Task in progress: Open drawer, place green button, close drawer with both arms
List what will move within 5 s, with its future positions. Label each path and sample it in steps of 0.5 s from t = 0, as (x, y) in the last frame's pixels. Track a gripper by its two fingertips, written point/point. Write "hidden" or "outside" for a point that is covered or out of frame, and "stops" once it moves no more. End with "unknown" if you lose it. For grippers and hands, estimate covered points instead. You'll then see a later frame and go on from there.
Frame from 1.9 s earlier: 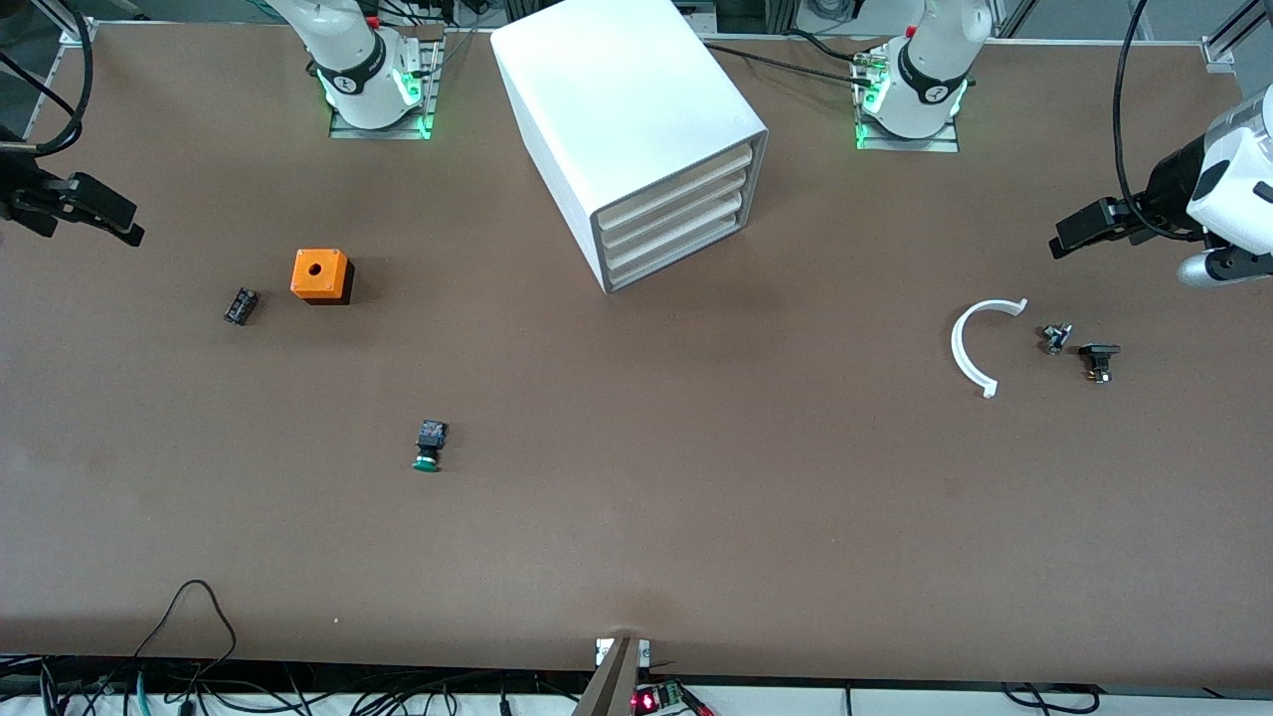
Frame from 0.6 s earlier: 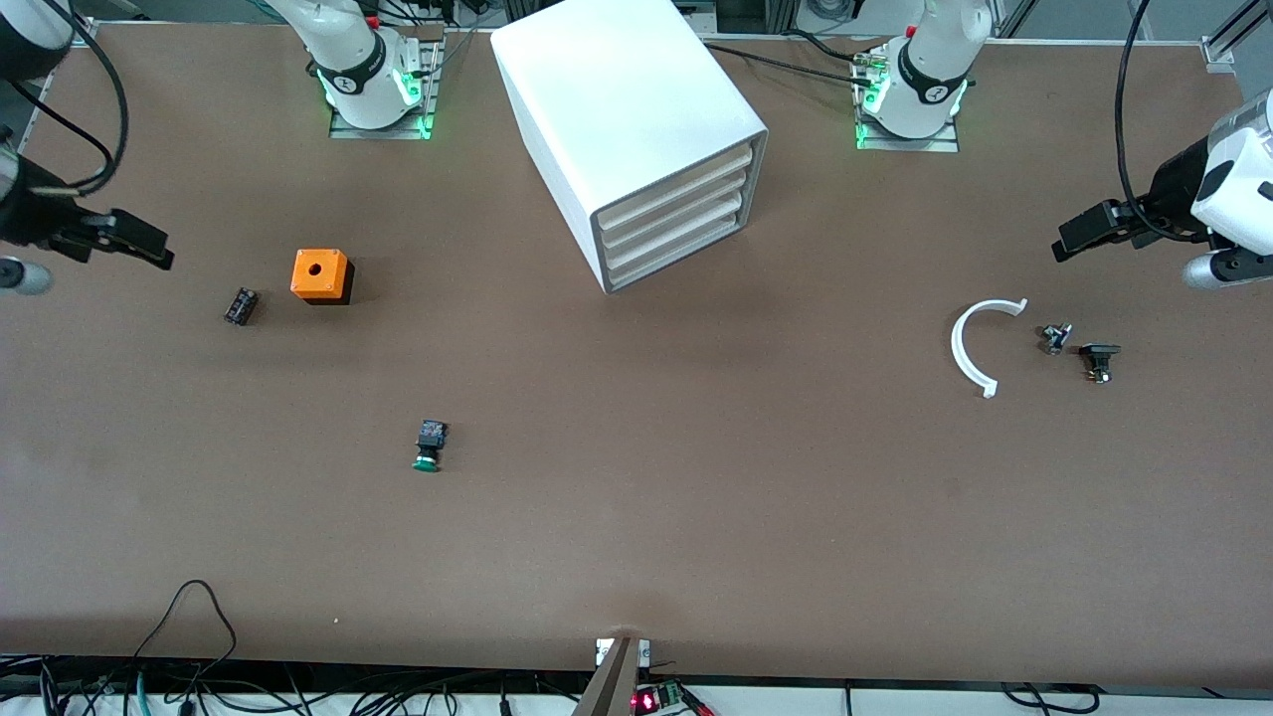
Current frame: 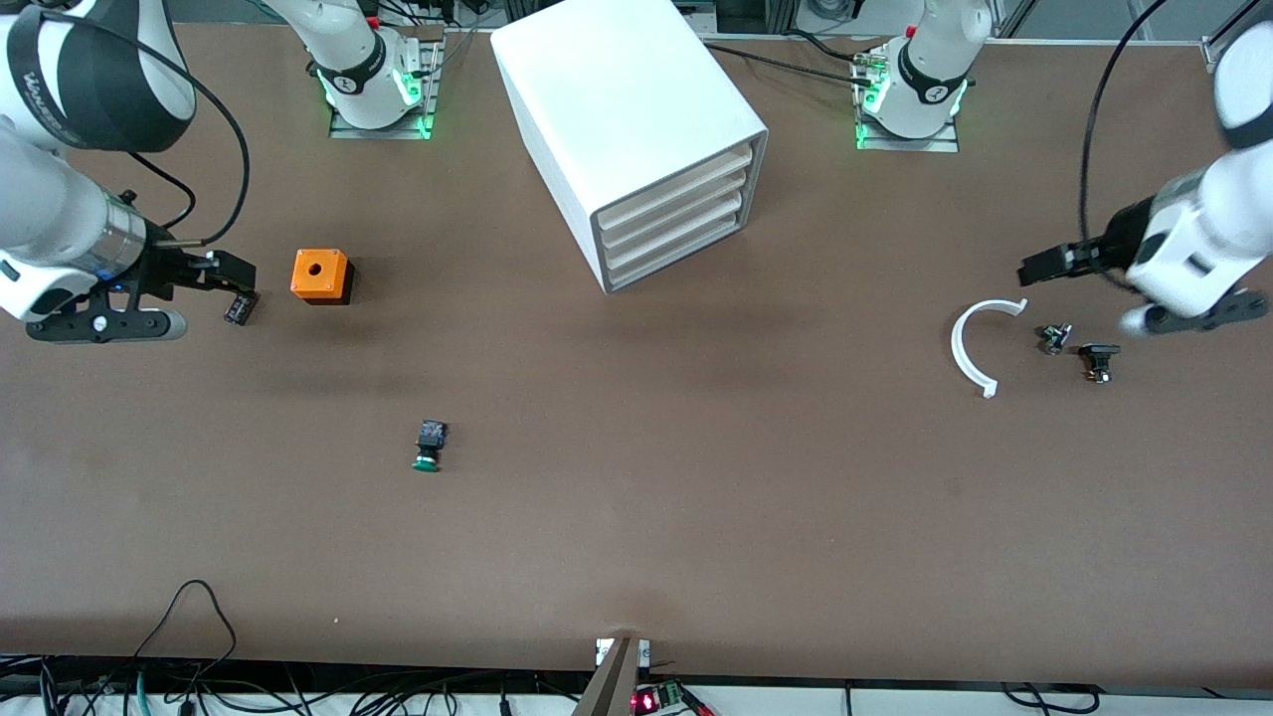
green push button: (430, 445) (430, 445) (430, 445) (430, 445) (430, 445) (430, 445) (430, 445) (427, 448) (419, 456) (439, 448) (512, 410)
white drawer: (644, 203) (644, 203) (644, 203) (644, 203) (644, 203) (647, 206) (664, 223) (690, 255) stops
robot's left gripper: (1020, 277)/(1087, 267) (880, 273)/(926, 273) (788, 250)/(811, 258) (711, 223)/(731, 236) (691, 218)/(705, 227) (687, 211)/(694, 216) (713, 245)/(716, 247) (739, 283)/(748, 288) (773, 316)/(796, 332) (902, 325)/(939, 353) (1077, 241)/(1136, 280)
robot's right gripper: (173, 293)/(247, 292) (211, 342)/(278, 340) (291, 378)/(350, 378) (332, 396)/(386, 402) (389, 410)/(442, 410) (394, 419)/(446, 420) (397, 424)/(447, 425) (403, 426)/(440, 428) (409, 431)/(431, 432) (385, 442)/(410, 439) (445, 423)/(469, 405)

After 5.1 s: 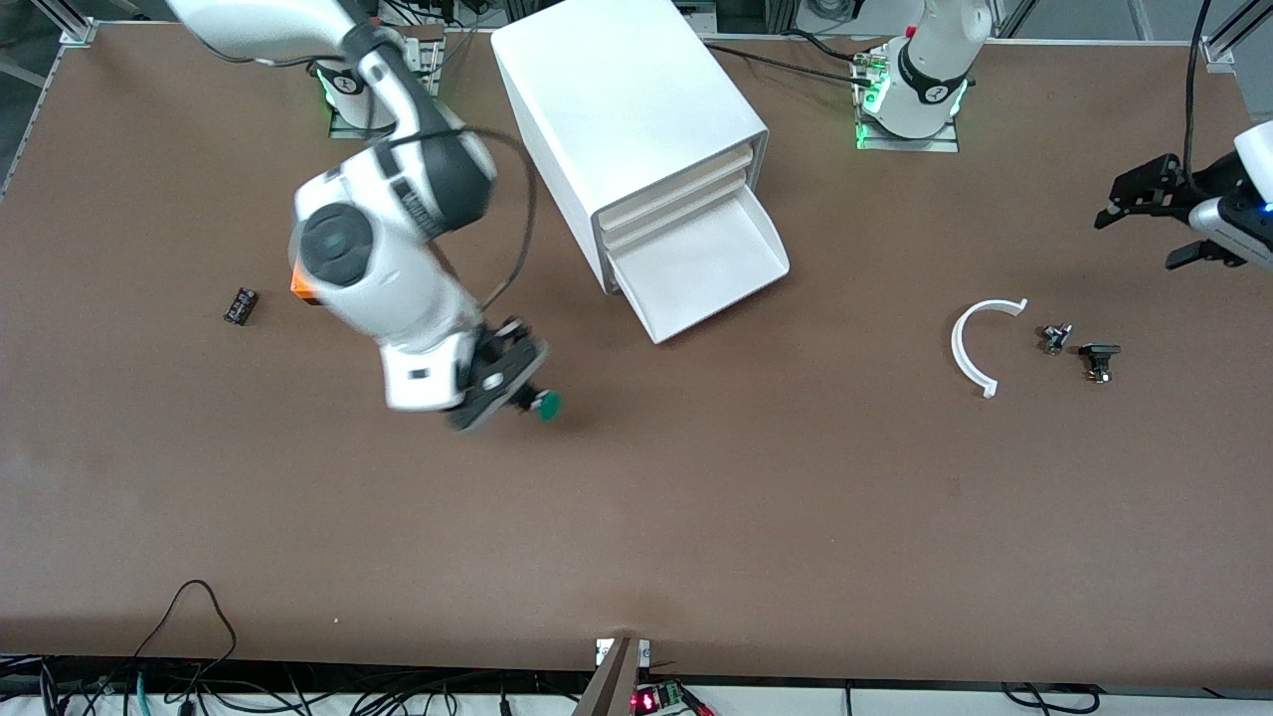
green push button: (531, 400) hidden hidden hidden hidden (700, 266) (700, 266) (700, 266) (700, 266) (700, 266) (679, 235)
white drawer: (690, 255) (690, 255) (690, 255) (690, 255) (690, 255) (690, 255) (690, 255) (690, 255) (690, 255) (690, 255) (664, 221)
robot's left gripper: (1098, 224)/(1164, 260) (1092, 215)/(1169, 232) (1094, 216)/(1172, 232) (1094, 216)/(1171, 232) (1094, 216)/(1171, 232) (1090, 238)/(1167, 253) (1044, 276)/(1118, 286) (879, 345)/(942, 338) (783, 364)/(832, 345) (741, 346)/(785, 325) (685, 287)/(726, 263)
robot's right gripper: (501, 400)/(523, 379) (662, 321)/(670, 296) (669, 304)/(668, 280) (690, 278)/(686, 256) (683, 291)/(681, 263) (704, 297)/(708, 246) (668, 318)/(681, 265) (562, 357)/(614, 314) (434, 365)/(505, 359) (232, 369)/(305, 387) (79, 318)/(158, 341)

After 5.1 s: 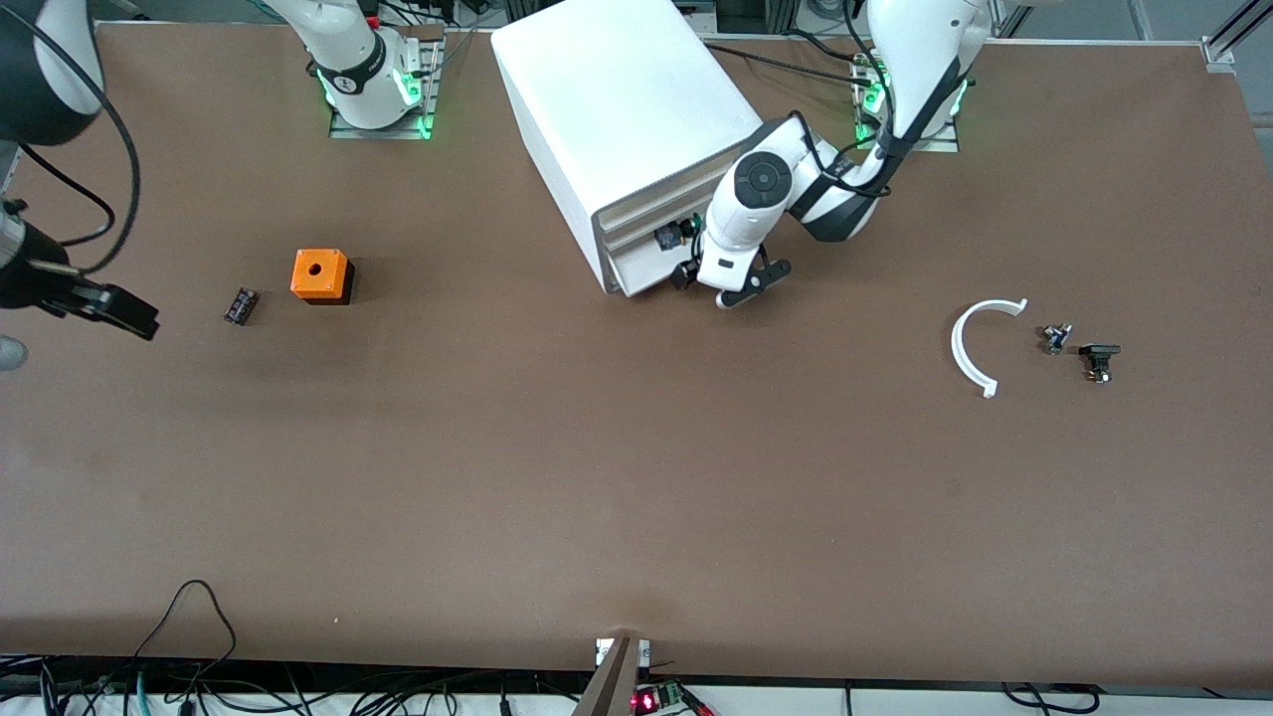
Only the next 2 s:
robot's left gripper: (683, 282)/(724, 258) (669, 256)/(711, 233) (756, 339)/(799, 312) (901, 316)/(961, 297) (1031, 241)/(1104, 224)
robot's right gripper: (70, 310)/(149, 332) (61, 267)/(142, 278) (51, 257)/(132, 265) (70, 262)/(147, 267) (66, 260)/(143, 266)

